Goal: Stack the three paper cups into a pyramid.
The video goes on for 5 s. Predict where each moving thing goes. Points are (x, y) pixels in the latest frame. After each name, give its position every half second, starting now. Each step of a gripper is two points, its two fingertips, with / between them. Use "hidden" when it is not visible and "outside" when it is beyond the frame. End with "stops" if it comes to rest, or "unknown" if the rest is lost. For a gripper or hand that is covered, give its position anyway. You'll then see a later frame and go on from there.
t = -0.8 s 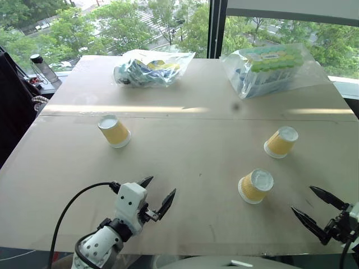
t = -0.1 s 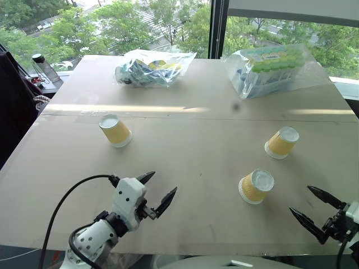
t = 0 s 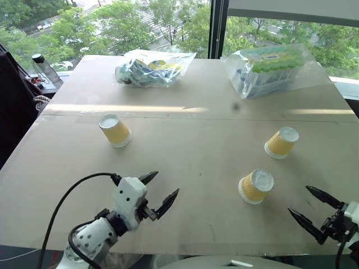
yellow paper cup: (256, 187) (256, 187) (256, 184) (231, 160) (205, 137) (195, 127) stops
yellow paper cup: (281, 142) (281, 142) (281, 142) (281, 142) (281, 142) (280, 142) (276, 141) (274, 141) (274, 141) (270, 138) (236, 133)
left gripper: (158, 171)/(179, 188) (180, 171)/(182, 207) (174, 182)/(168, 221) (171, 164)/(173, 198) (168, 146)/(178, 174) (175, 134)/(187, 161) (184, 136)/(194, 164) (187, 137)/(197, 166) (185, 137)/(195, 164) (182, 138)/(193, 164) (165, 138)/(182, 159)
right gripper: (288, 207)/(306, 186) (248, 191)/(262, 164) (250, 186)/(265, 170) (238, 164)/(254, 146) (226, 143)/(243, 122) (242, 125)/(262, 107) (259, 128)/(275, 119) (269, 130)/(283, 125) (268, 131)/(284, 126) (263, 132)/(280, 125) (227, 130)/(242, 120)

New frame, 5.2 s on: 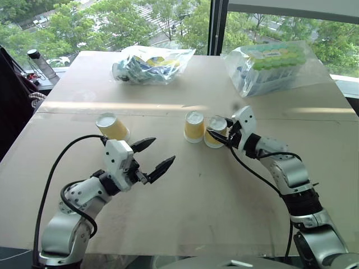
yellow paper cup: (112, 130) (112, 130) (114, 128) (116, 126) (118, 125) (137, 107) (155, 89) (189, 81) (209, 100) (209, 105) (209, 105)
left gripper: (156, 138)/(176, 156) (154, 137)/(174, 155) (132, 131)/(155, 143) (110, 125)/(136, 130) (95, 119)/(122, 119) (119, 97)/(144, 101) (144, 74)/(165, 82) (183, 62)/(202, 76) (210, 81)/(222, 99) (218, 85)/(226, 105) (213, 58)/(222, 82)
right gripper: (206, 129)/(221, 117) (203, 132)/(217, 116) (214, 141)/(228, 121) (226, 150)/(238, 126) (235, 157)/(247, 128) (242, 156)/(256, 128) (250, 154)/(265, 128) (258, 158)/(275, 133) (260, 159)/(281, 135) (261, 158)/(283, 134) (259, 158)/(279, 134)

